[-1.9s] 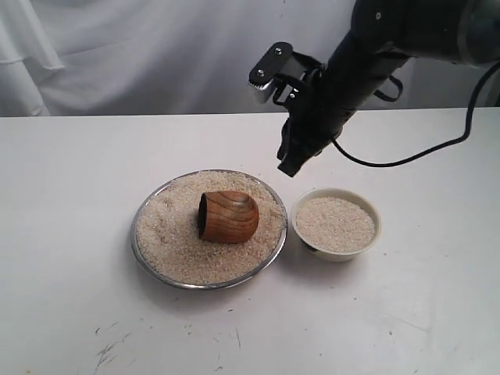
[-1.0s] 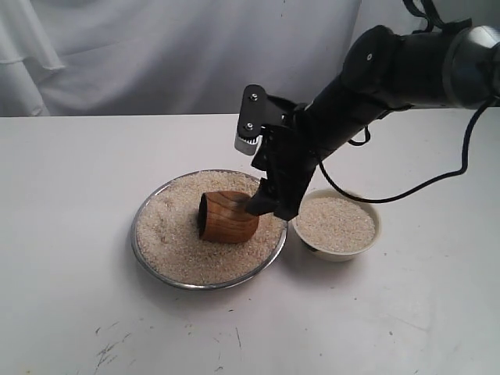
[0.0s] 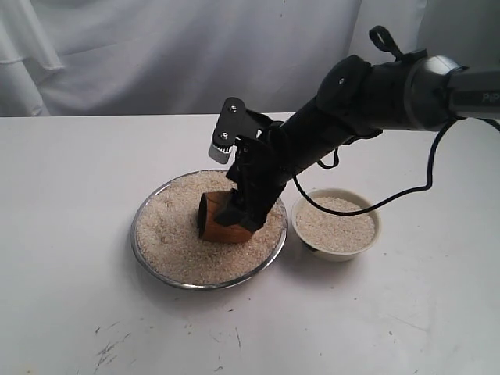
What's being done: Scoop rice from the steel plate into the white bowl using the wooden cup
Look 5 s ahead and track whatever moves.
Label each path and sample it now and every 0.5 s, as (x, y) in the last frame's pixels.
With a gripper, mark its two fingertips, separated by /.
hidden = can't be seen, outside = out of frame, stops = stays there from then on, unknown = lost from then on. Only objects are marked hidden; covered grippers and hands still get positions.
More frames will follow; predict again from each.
wooden cup: (228, 216) (228, 216) (228, 216) (228, 216) (227, 213) (228, 204) (233, 193) (239, 186) (261, 187) (258, 179) (254, 183)
robot's right gripper: (222, 220)/(233, 180) (225, 230)/(237, 177) (229, 234)/(237, 184) (227, 242)/(236, 192) (227, 240)/(236, 198) (224, 216)/(236, 174) (225, 217)/(224, 166) (247, 202)/(234, 152) (277, 197)/(257, 152) (280, 185)/(254, 143) (279, 187)/(253, 147)

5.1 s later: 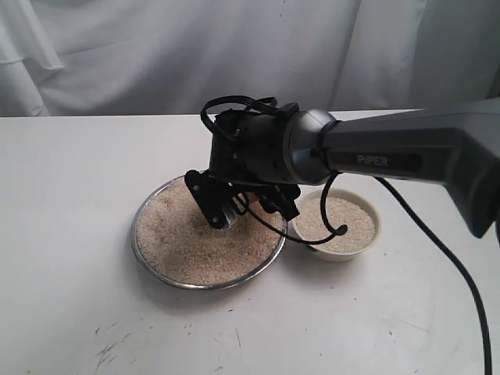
wooden cup: (254, 185) (245, 209) (231, 220) (218, 225) (206, 227) (203, 225) (203, 218) (208, 202) (220, 180) (246, 157) (315, 152)
robot's right gripper: (280, 189)/(254, 149) (279, 206)/(251, 168) (257, 224)/(227, 188) (247, 229)/(218, 191) (213, 236)/(193, 192) (207, 242)/(203, 195) (198, 242)/(205, 196) (207, 233)/(218, 188) (214, 217)/(229, 174) (236, 188)/(256, 149) (290, 172)/(317, 138)

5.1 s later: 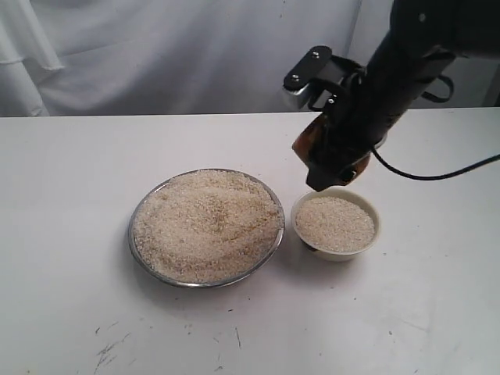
wooden cup: (330, 152) (381, 164) (373, 164) (377, 183) (375, 183) (373, 184) (369, 183) (358, 179) (348, 174) (343, 171) (330, 158)
robot's right gripper: (314, 183)/(339, 146) (372, 198)/(391, 157) (375, 189)/(382, 139) (384, 209)/(379, 158) (385, 206)/(374, 155) (383, 204)/(369, 153) (402, 197)/(385, 145) (405, 185)/(384, 135) (380, 199)/(352, 154) (377, 198)/(355, 150) (356, 179)/(345, 125)

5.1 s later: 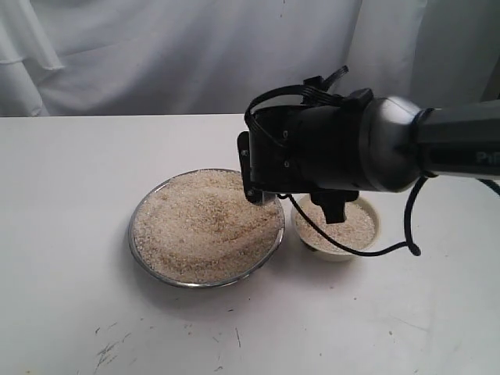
wooden cup: (327, 155) (272, 164) (255, 164) (261, 160) (263, 170) (262, 173) (254, 177) (247, 186) (236, 196) (225, 203) (217, 209)
robot's right gripper: (340, 176)/(331, 122) (282, 183)/(267, 135) (275, 179)/(253, 137) (281, 178)/(257, 139) (282, 187)/(258, 150) (280, 191)/(256, 153) (277, 193)/(252, 155) (265, 204)/(242, 165) (253, 217)/(229, 178) (243, 222)/(219, 183) (229, 228)/(208, 188)

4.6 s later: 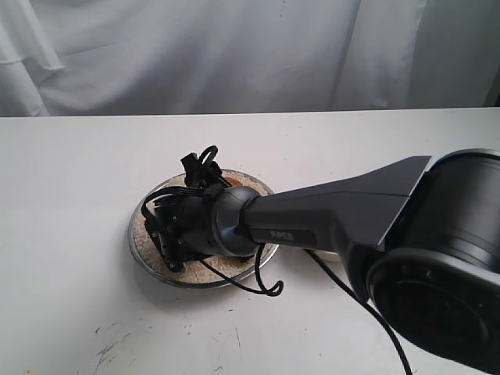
wooden cup: (223, 204) (216, 210) (209, 217) (203, 220) (203, 213) (203, 207) (204, 204) (210, 200) (216, 197) (225, 182) (257, 161)
robot's right gripper: (240, 222)/(216, 183) (227, 229)/(208, 188) (216, 234)/(199, 192) (206, 236)/(195, 191) (201, 234)/(196, 190) (199, 236)/(200, 191) (199, 236)/(205, 192) (203, 239)/(211, 198) (215, 229)/(223, 189) (213, 215)/(220, 172) (257, 193)/(264, 150)

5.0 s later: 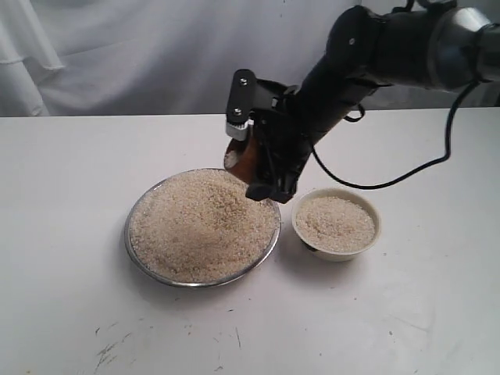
wooden cup: (257, 161) (349, 172) (377, 177) (382, 182) (388, 192) (386, 192) (379, 190) (372, 193) (369, 193) (365, 193) (361, 193)
robot's right gripper: (257, 193)/(264, 150) (349, 204)/(353, 159) (381, 206)/(378, 158) (389, 212)/(383, 163) (397, 217)/(389, 168) (399, 218)/(389, 168) (398, 207)/(386, 157) (388, 211)/(371, 162) (387, 207)/(369, 158) (396, 202)/(378, 153) (391, 202)/(366, 155)

